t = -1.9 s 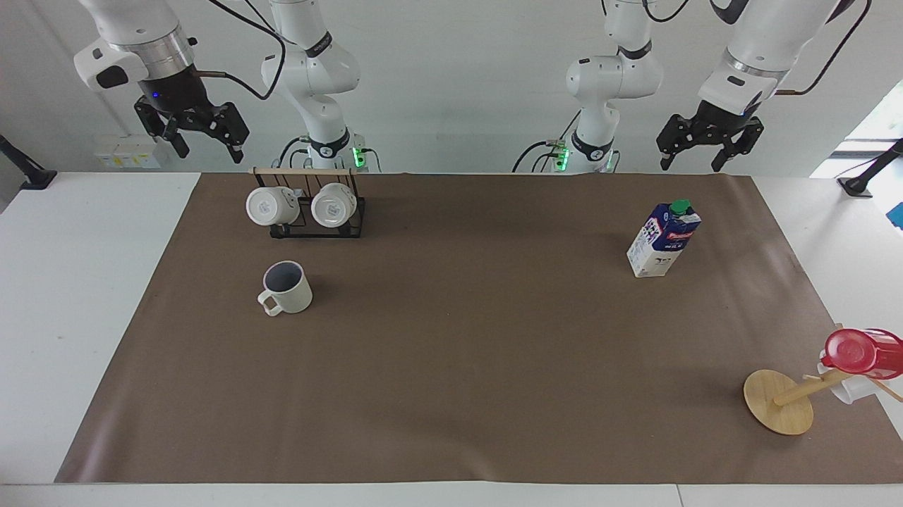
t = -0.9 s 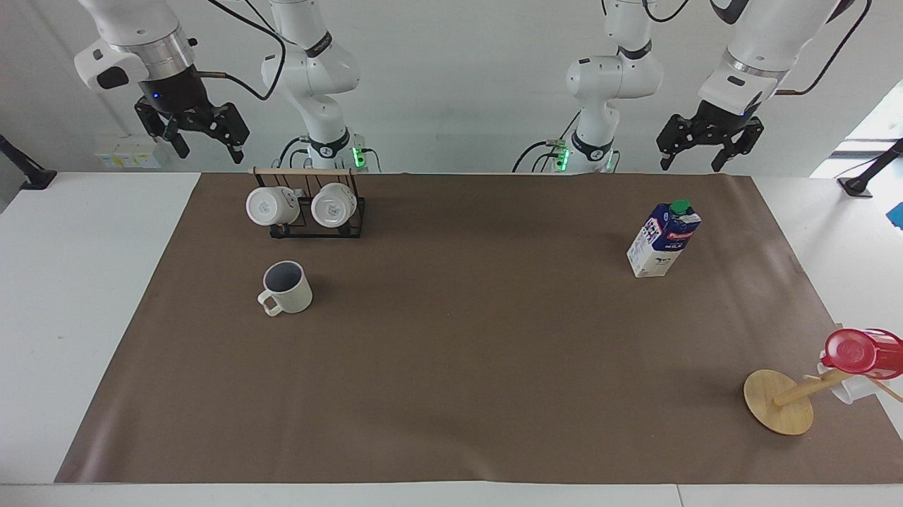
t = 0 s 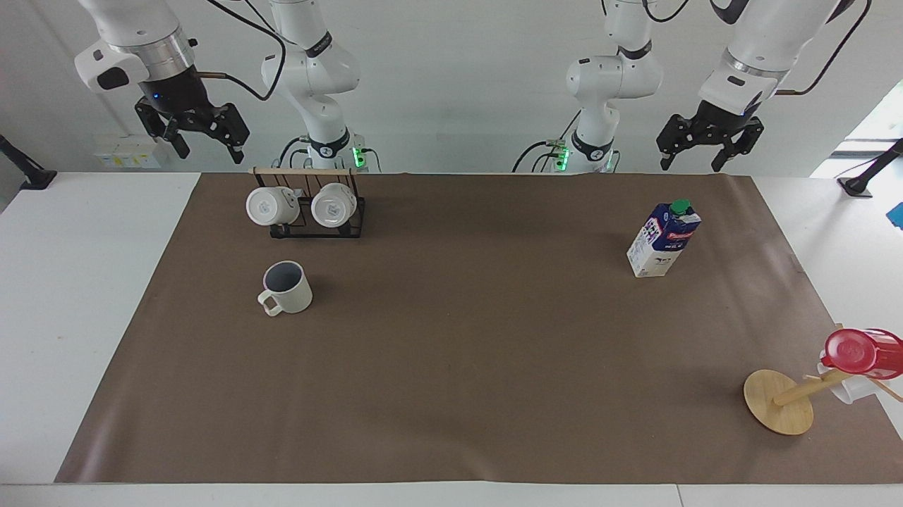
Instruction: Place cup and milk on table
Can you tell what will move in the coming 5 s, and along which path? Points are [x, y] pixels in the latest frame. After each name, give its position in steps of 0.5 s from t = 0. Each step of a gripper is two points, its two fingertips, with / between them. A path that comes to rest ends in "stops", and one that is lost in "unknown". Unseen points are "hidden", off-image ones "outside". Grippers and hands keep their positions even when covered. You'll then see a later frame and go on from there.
robot's right gripper: [186, 154]/[236, 159] [186, 154]/[236, 159] [187, 155]/[237, 160] [196, 169]/[244, 175] [231, 211]/[277, 214] [257, 248]/[300, 250] [272, 266]/[313, 268] [279, 279]/[319, 281] [279, 283]/[319, 285] [291, 287]/[311, 288] [303, 288]/[304, 288]

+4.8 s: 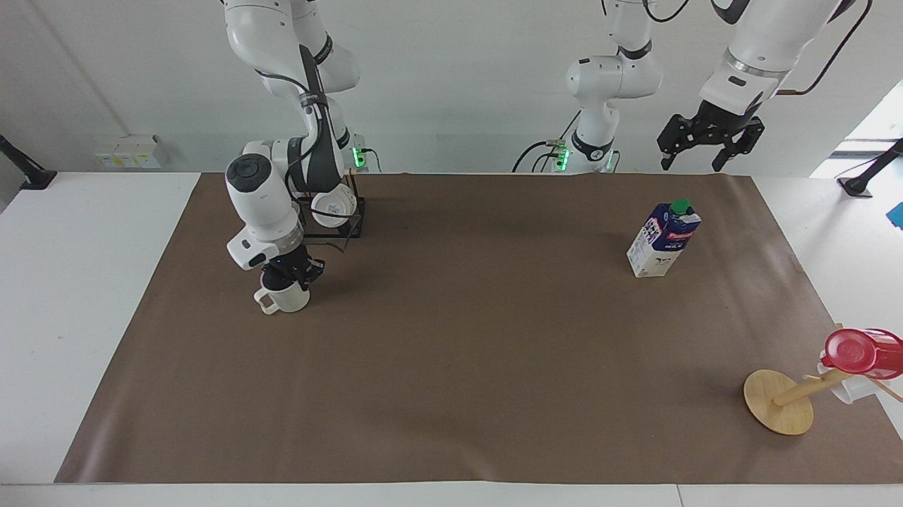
white mug with dark interior: [284, 287] [286, 287] [290, 285] [315, 266] [368, 248] [404, 244] [426, 248] [442, 251] stops
robot's left gripper: [670, 166]/[717, 167] [669, 165]/[717, 166] [671, 165]/[718, 166] [671, 165]/[718, 166] [673, 165]/[720, 166] [680, 166]/[727, 165] [680, 165]/[726, 165] [677, 166]/[723, 166] [674, 169]/[720, 169] [680, 186]/[724, 188] [672, 207]/[715, 209]
robot's right gripper: [300, 288]/[305, 288] [304, 288]/[306, 289] [308, 284]/[309, 284] [327, 263]/[329, 264] [387, 248]/[389, 248] [426, 241]/[428, 241] [445, 248]/[447, 248] [460, 252]/[462, 252] stops

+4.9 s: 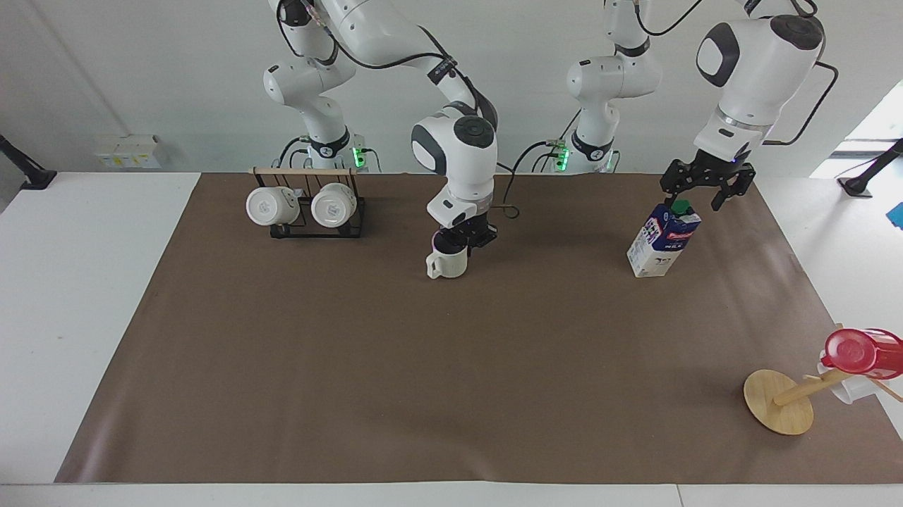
blue and white milk carton: [663, 239] [663, 239] [663, 239] [663, 239] [663, 239] [664, 239] [666, 238] [647, 236] [594, 232] [538, 233] [516, 240]
robot's left gripper: [673, 205]/[716, 206] [668, 211]/[710, 212] [665, 211]/[708, 214] [661, 214]/[703, 218] [661, 218]/[701, 222] [664, 220]/[695, 223] [668, 220]/[691, 223] [660, 217]/[682, 218] [593, 209]/[613, 209] [536, 212]/[555, 212] [513, 222]/[531, 221]
robot's right gripper: [466, 255]/[467, 255] [465, 260]/[472, 260] [454, 255]/[489, 256] [442, 233]/[482, 235] [397, 219]/[440, 224] [317, 198]/[363, 203] [276, 194]/[323, 199] [237, 191]/[284, 195] [231, 172]/[280, 176] [219, 161]/[270, 165] [206, 160]/[256, 166]

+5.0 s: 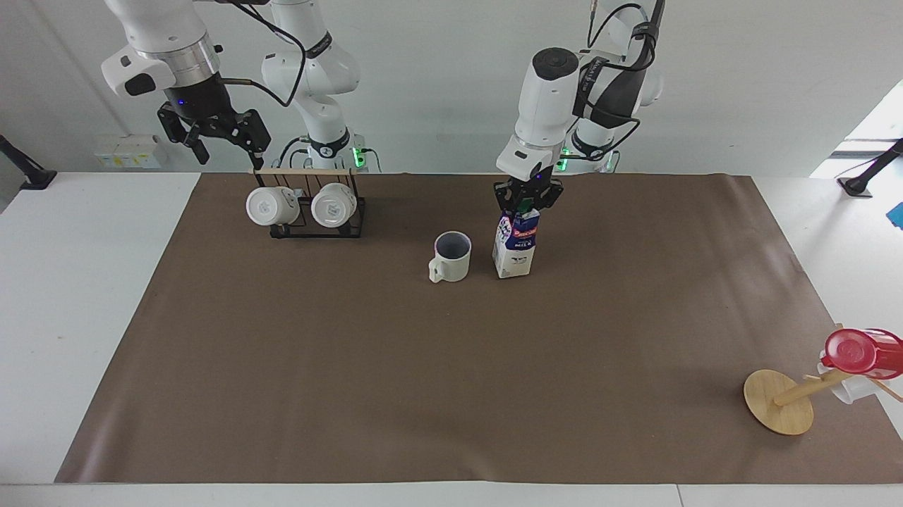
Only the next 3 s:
robot's left gripper: [513, 221]/[531, 220] [507, 225]/[534, 223] [505, 212]/[546, 208] [532, 192]/[576, 188] [613, 176]/[660, 175] [648, 169]/[697, 171] [673, 165]/[722, 167]

